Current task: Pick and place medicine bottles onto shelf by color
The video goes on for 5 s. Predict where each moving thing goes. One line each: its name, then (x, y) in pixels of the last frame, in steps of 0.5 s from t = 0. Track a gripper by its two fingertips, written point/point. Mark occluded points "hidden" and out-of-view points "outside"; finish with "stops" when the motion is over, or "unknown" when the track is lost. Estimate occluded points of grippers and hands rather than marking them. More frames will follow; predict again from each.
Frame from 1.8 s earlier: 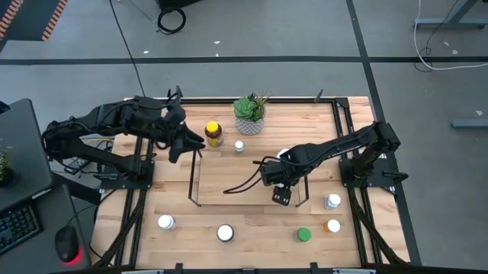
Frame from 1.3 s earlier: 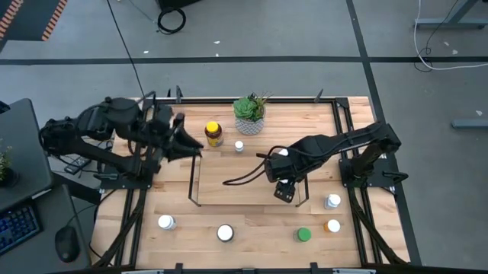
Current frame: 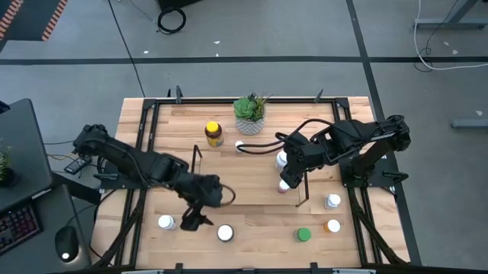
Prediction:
dark bottle with white cap: (225, 233) (225, 233) (225, 233) hidden hidden hidden hidden (223, 229) (223, 206) (223, 177) (221, 163)
robot's left gripper: (220, 209)/(213, 226) (225, 222)/(218, 242) (226, 227)/(222, 247) (228, 222)/(225, 242) (228, 224)/(225, 244) (228, 224)/(225, 243) (227, 226)/(225, 239) (222, 224)/(221, 238) (217, 195)/(217, 209) (221, 167)/(220, 180) (219, 154)/(218, 166)

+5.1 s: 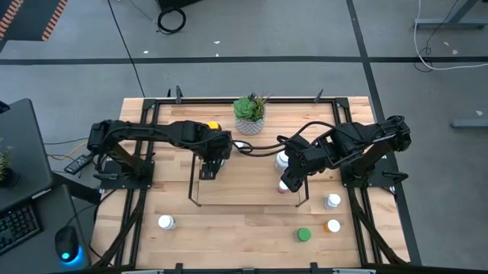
robot's left gripper: (217, 154)/(217, 167) (217, 156)/(217, 170) (213, 156)/(213, 170) (213, 146)/(214, 160) (205, 115)/(214, 125) (205, 117)/(215, 126) (206, 121)/(215, 130) (207, 120)/(215, 130) (206, 121)/(215, 131) (208, 123)/(216, 132) (210, 125)/(218, 134)

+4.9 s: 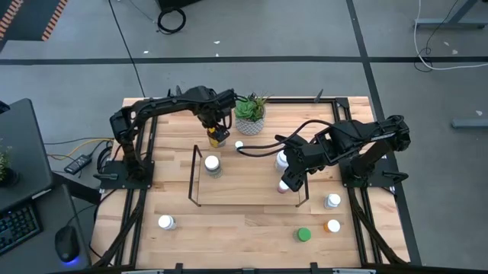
brown bottle with yellow cap: (217, 135) (217, 135) (215, 136) (213, 134) (219, 129) (230, 139) (231, 162) (222, 179) (220, 188) stops
robot's left gripper: (210, 125)/(218, 135) (212, 124)/(219, 133) (213, 125)/(219, 134) (207, 125)/(212, 133) (211, 111)/(217, 120) (224, 125)/(227, 137) (229, 150)/(230, 164) (219, 167)/(220, 180) (214, 179)/(215, 192) stops

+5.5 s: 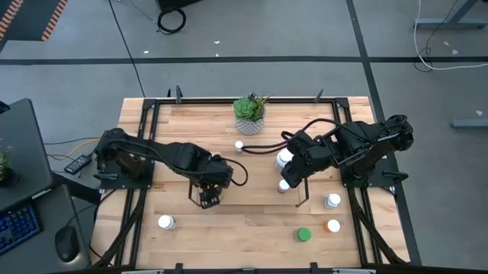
robot's left gripper: (208, 178)/(213, 193) (213, 149)/(220, 163) (236, 122)/(242, 134) (235, 131)/(242, 140) (236, 138)/(243, 147) (236, 139)/(243, 148) (236, 139)/(243, 147) (236, 139)/(243, 148) (235, 142)/(242, 150) (236, 143)/(241, 149) (233, 142)/(237, 149)
robot's right gripper: (284, 170)/(295, 159) (274, 168)/(284, 157) (284, 173)/(294, 162) (291, 180)/(302, 170) stops

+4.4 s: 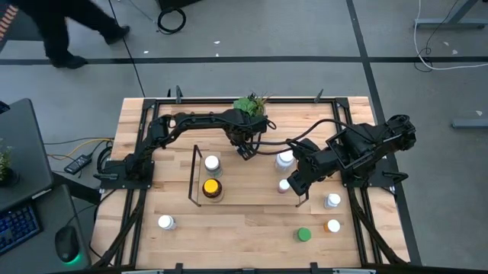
robot's left gripper: (236, 142)/(241, 150) (233, 143)/(236, 150) (237, 141)/(240, 148) (238, 157)/(240, 166) (243, 163)/(244, 171) (240, 164)/(241, 172) (239, 164)/(239, 172) (238, 164)/(238, 173) (236, 160)/(237, 168) (233, 163)/(233, 171) (232, 162)/(233, 172)

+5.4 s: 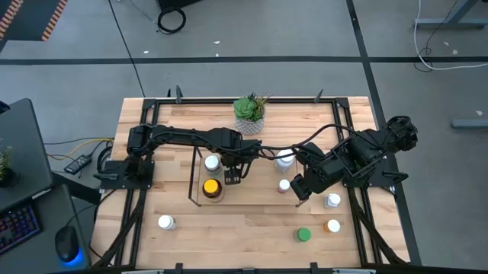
robot's left gripper: (232, 160)/(234, 173) (231, 159)/(232, 173) (243, 157)/(245, 171) (243, 156)/(244, 170) (242, 160)/(244, 174) (239, 160)/(241, 173) (238, 161)/(240, 174) (235, 167)/(238, 179) (224, 167)/(228, 177) stops
robot's right gripper: (294, 186)/(305, 177) (295, 188)/(307, 179) (306, 206)/(320, 202) (309, 242)/(325, 240) (309, 236)/(324, 233) (302, 232)/(317, 229) (301, 233)/(316, 230) (299, 232)/(313, 230) (298, 231)/(312, 230) (293, 238)/(307, 236) (300, 241)/(310, 239)

